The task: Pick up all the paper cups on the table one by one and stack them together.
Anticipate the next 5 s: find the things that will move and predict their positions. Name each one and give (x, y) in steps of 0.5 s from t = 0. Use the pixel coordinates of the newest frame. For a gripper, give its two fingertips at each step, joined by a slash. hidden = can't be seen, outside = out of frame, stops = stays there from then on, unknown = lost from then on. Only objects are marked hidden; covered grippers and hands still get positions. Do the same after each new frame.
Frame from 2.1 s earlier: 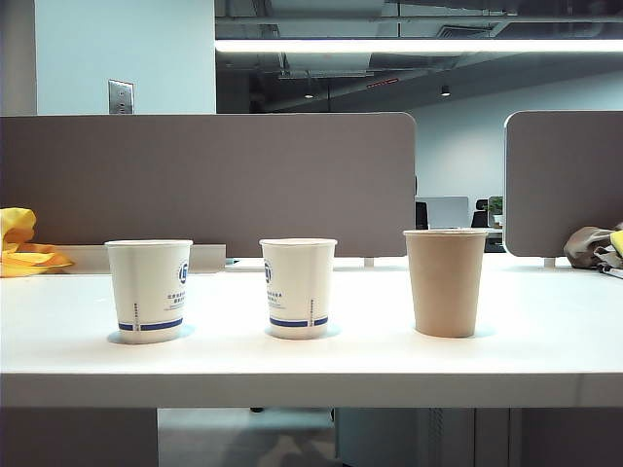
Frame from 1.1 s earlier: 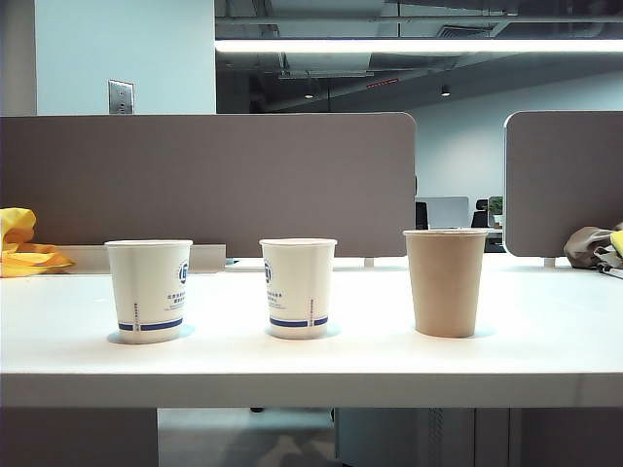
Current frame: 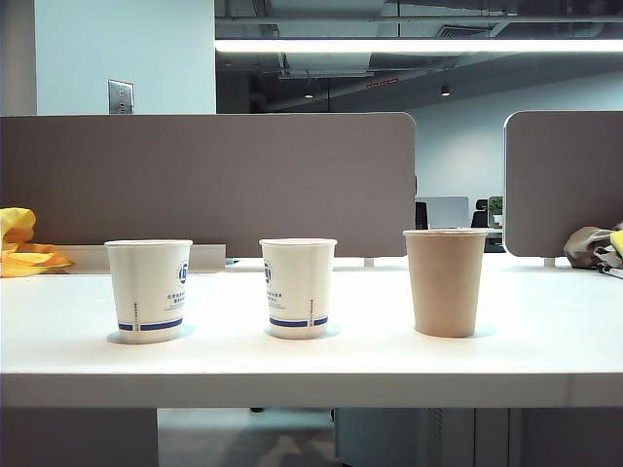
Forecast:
brown paper cup: (446, 281) (446, 281) (446, 281) (446, 281) (446, 281) (446, 281) (446, 281) (446, 279) (373, 172) (321, 145) (303, 193)
robot's left gripper: outside outside outside (83, 46)/(86, 42) (97, 152)/(114, 140) (90, 210)/(110, 199) (95, 208)/(115, 195) (135, 178)/(150, 162) (141, 172)/(146, 167) (123, 189)/(127, 186) (112, 197)/(116, 195)
robot's right gripper: outside outside outside outside/(494, 0) (468, 138)/(486, 147) (466, 177)/(485, 185) (468, 231)/(488, 239) (468, 239)/(472, 241) (398, 127)/(401, 129) (333, 92)/(336, 94) (324, 146)/(327, 147)

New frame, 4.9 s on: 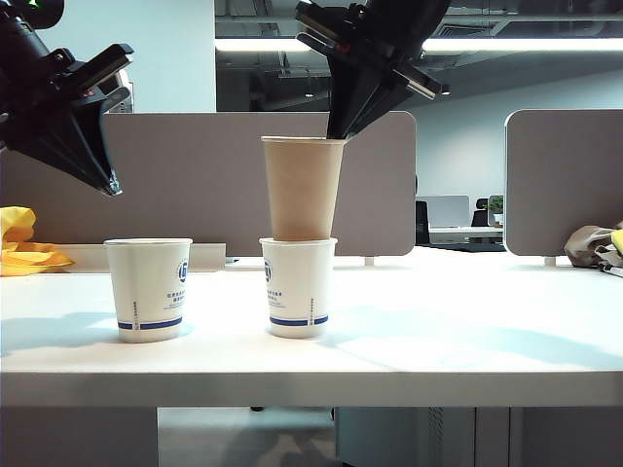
brown paper cup: (303, 189) (302, 211) (302, 213) (301, 215) (298, 252) (298, 263) (297, 263) (294, 263) (298, 265) stops
white paper cup with blue stripe: (149, 290) (149, 290) (146, 289) (143, 279) (183, 204) (232, 122) (272, 137) (281, 173) (294, 223) (300, 251) (300, 251)
robot's left gripper: (111, 196)/(115, 194) (102, 243)/(124, 231) (101, 250)/(123, 239) (104, 281)/(114, 277) (143, 247)/(147, 245) (192, 98)/(195, 95) (239, 155)/(243, 152) (250, 182)/(253, 179) (253, 204)/(258, 200) (248, 200)/(276, 182) (256, 119)/(258, 116)
robot's right gripper: (324, 145)/(328, 146) (322, 168)/(326, 169) (322, 168)/(326, 170) (320, 168)/(324, 169) (313, 164)/(333, 172) (342, 173)/(360, 176) (378, 116)/(397, 119) (383, 32)/(399, 41) (372, 7)/(389, 21) (369, 16)/(387, 31) (372, 2)/(375, 4)

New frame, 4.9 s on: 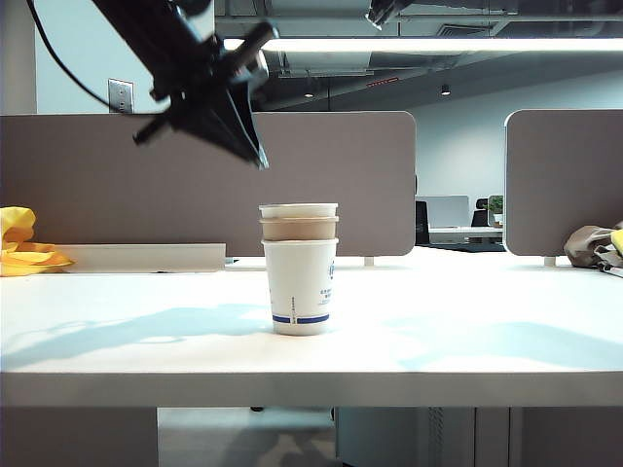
robot's left gripper: (261, 165)/(265, 162) outside outside outside outside outside outside outside outside outside outside
robot's right gripper: (371, 17)/(375, 21) outside outside outside outside outside outside (618, 133)/(621, 134) (615, 170)/(618, 171) outside outside

